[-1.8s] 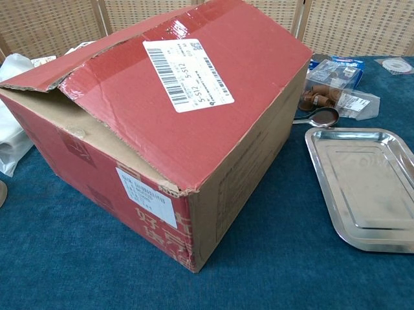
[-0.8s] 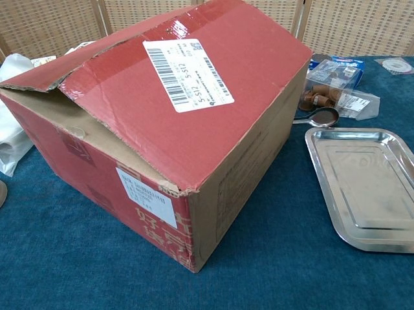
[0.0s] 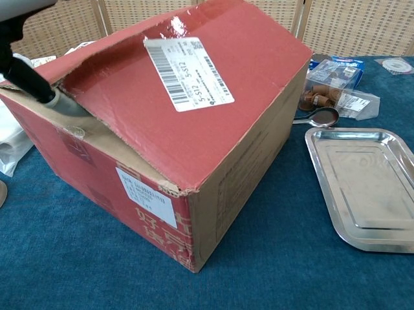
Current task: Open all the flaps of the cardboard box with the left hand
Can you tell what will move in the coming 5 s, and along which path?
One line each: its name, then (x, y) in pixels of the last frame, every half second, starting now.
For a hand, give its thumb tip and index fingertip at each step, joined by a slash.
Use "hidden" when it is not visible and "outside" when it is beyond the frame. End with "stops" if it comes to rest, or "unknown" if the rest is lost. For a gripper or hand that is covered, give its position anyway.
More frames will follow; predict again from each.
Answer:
red cardboard box: (164, 127) (164, 124) (165, 124) (169, 125) (171, 125) (182, 127) (188, 139) (186, 144) (187, 144) (185, 143) (180, 140)
five-fingered robot hand: (94, 115)/(133, 48) (116, 73)/(154, 16) (157, 38)/(190, 2) (219, 24)/(243, 0) (262, 36)/(278, 0) (288, 45)/(299, 0) (314, 43)/(317, 0) (242, 64)/(232, 0) (189, 73)/(181, 5) (150, 69)/(148, 8) (134, 36)/(133, 0)

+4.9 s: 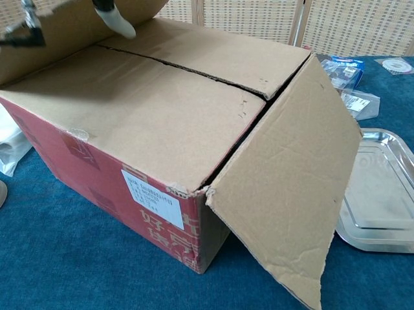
five-fingered robot hand: (134, 36)/(133, 0) outside outside outside outside outside (26, 93)/(97, 38) (68, 115)/(134, 59) (86, 110)/(149, 53) (92, 89)/(151, 28) (109, 52)/(152, 0)

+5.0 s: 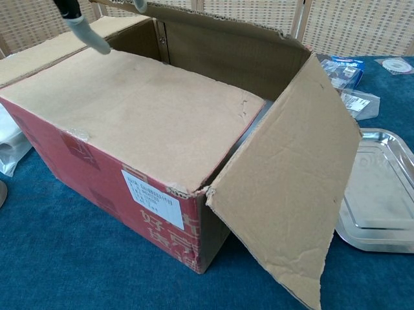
five-fingered robot hand: (109, 52)/(152, 0) (120, 37)/(149, 0) (114, 50)/(133, 18) (70, 87)/(126, 29) (27, 116)/(113, 45) (22, 131)/(111, 63) (47, 124)/(128, 58) (65, 115)/(135, 57) (96, 110)/(136, 74) (124, 86)/(142, 65) (127, 66)/(136, 53)

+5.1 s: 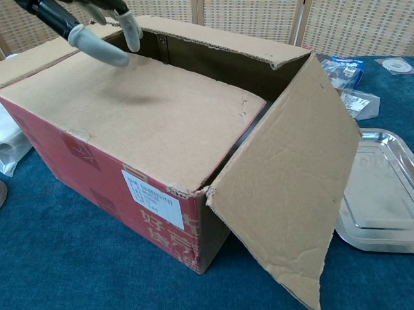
five-fingered robot hand: (127, 62)/(135, 51) (125, 51)/(130, 36) (114, 65)/(122, 47) (93, 78)/(108, 60) (96, 79)/(109, 62) (103, 81)/(115, 63) (123, 88)/(129, 71) (133, 71)/(136, 52) (135, 50)/(139, 27) (135, 29)/(142, 0) (150, 27)/(159, 0)

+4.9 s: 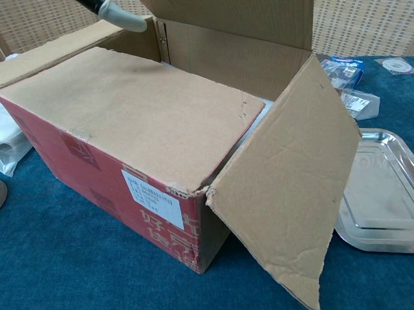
red cardboard box: (186, 140) (186, 140) (186, 140) (186, 141) (184, 145) (184, 145) (184, 145) (184, 145) (182, 147) (177, 148) (176, 146)
five-fingered robot hand: (146, 26)/(155, 0) (164, 28)/(175, 0) (186, 22)/(197, 0) (203, 13)/(208, 0) (204, 20)/(201, 0) (183, 23)/(175, 14) (167, 34)/(159, 40) (160, 52)/(153, 61) (155, 56)/(145, 67) (148, 33)/(140, 53) (144, 6)/(138, 31)

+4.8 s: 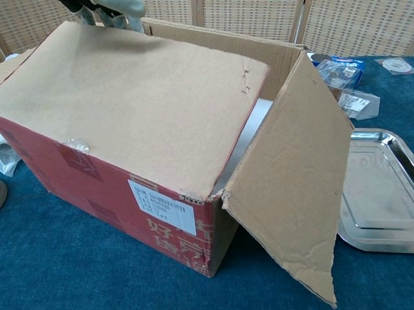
red cardboard box: (177, 148) (175, 143) (173, 140) (173, 139) (174, 141) (177, 142) (171, 140) (171, 142) (167, 161) (166, 167) (166, 168)
five-fingered robot hand: (145, 10)/(140, 39) (142, 0)/(135, 19) outside outside outside outside outside outside outside (12, 30)/(0, 6) outside

